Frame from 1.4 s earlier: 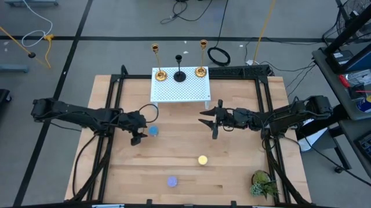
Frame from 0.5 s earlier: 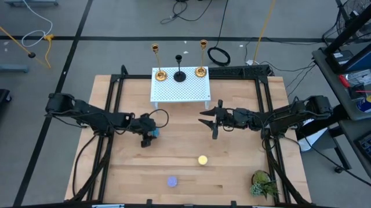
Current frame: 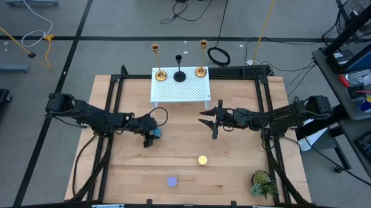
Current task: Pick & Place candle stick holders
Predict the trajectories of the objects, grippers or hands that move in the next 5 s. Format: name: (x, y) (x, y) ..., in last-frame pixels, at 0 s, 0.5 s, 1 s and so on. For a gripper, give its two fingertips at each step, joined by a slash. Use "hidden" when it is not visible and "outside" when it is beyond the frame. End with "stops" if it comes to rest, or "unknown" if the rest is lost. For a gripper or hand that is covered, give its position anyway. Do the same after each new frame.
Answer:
blue candle: (157, 133) (158, 118) (159, 104) (160, 92) (160, 89) stops
robot's left gripper: (159, 130)/(160, 138) (170, 127)/(169, 137) (167, 98)/(169, 108) (160, 85)/(163, 93) (161, 82)/(165, 90) (161, 81)/(165, 91) (159, 79)/(165, 90) (161, 117)/(157, 127) (162, 148)/(155, 157) stops
robot's right gripper: (198, 119)/(199, 113) (198, 119)/(199, 113) (198, 119)/(199, 113) (198, 119)/(199, 113) (198, 119)/(199, 113) (198, 119)/(199, 113) (198, 119)/(199, 113) (198, 119)/(199, 113) (198, 119)/(199, 113) (199, 141)/(198, 135) (200, 161)/(198, 150)

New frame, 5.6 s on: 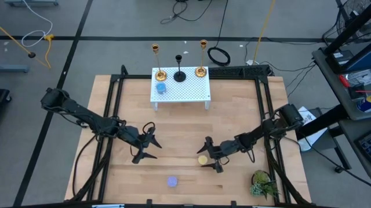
yellow candle: (202, 160) (201, 154) (199, 147) (198, 136) (206, 96) (206, 89) (203, 90) stops
robot's left gripper: (162, 148)/(157, 158) (162, 148)/(157, 158) (162, 148)/(157, 158) (162, 148)/(157, 158) (163, 147)/(158, 157) (164, 142)/(161, 152) (164, 142)/(161, 152) (165, 141)/(161, 151) (164, 141)/(161, 151) (162, 147)/(158, 157) (159, 153)/(155, 163)
robot's right gripper: (200, 167)/(197, 154) (202, 166)/(198, 155) (198, 160)/(196, 151) (194, 141)/(194, 132) (201, 100)/(205, 92) (202, 93)/(206, 86) (199, 94)/(203, 87) (197, 92)/(201, 85) (197, 93)/(202, 84) (198, 92)/(204, 83) (202, 99)/(206, 88)

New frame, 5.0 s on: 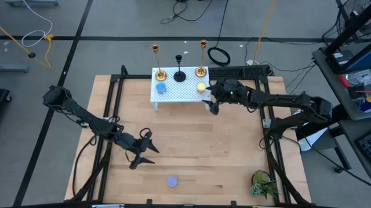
purple candle: (172, 181) (172, 181) (172, 181) (174, 181) (177, 179) (183, 174) (183, 176) stops
robot's left gripper: (159, 153)/(155, 163) (163, 166)/(158, 176) (171, 174)/(166, 183) (174, 175)/(168, 184) (179, 173)/(173, 182) (184, 161)/(179, 170) (182, 172)/(175, 181) (185, 172)/(178, 180) (186, 172)/(178, 179) (184, 176)/(176, 183) (181, 178)/(176, 181)
robot's right gripper: (202, 99)/(206, 88) (202, 128)/(203, 116) (207, 146)/(204, 133) (206, 145)/(204, 132) (202, 169)/(197, 157) (198, 169)/(194, 157) (198, 169)/(194, 157) (195, 182)/(189, 170) (192, 176)/(188, 164) (191, 173)/(187, 161) (191, 173)/(187, 161)

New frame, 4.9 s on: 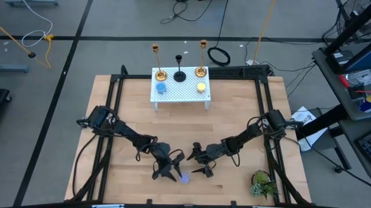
purple candle: (184, 178) (181, 176) (181, 172) (182, 168) (179, 150) (181, 107) (182, 89) stops
robot's left gripper: (182, 178)/(176, 182) (180, 174)/(176, 176) (180, 170)/(176, 172) (178, 169)/(178, 169) (175, 157)/(175, 157) (179, 108)/(179, 108) (183, 92)/(183, 92) (181, 92)/(181, 93) (181, 91)/(181, 92) (181, 90)/(181, 93) (176, 87)/(176, 93)

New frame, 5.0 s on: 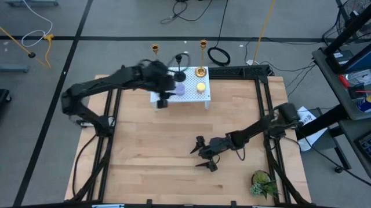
robot's left gripper: (176, 87)/(176, 93) (149, 100)/(149, 105) (143, 111)/(143, 111) (143, 115)/(143, 115) (147, 117)/(147, 118) (148, 121)/(148, 122) stops
robot's right gripper: (194, 166)/(190, 155) (209, 148)/(206, 139) (222, 125)/(222, 125) (230, 124)/(230, 124) (231, 128)/(231, 128) stops

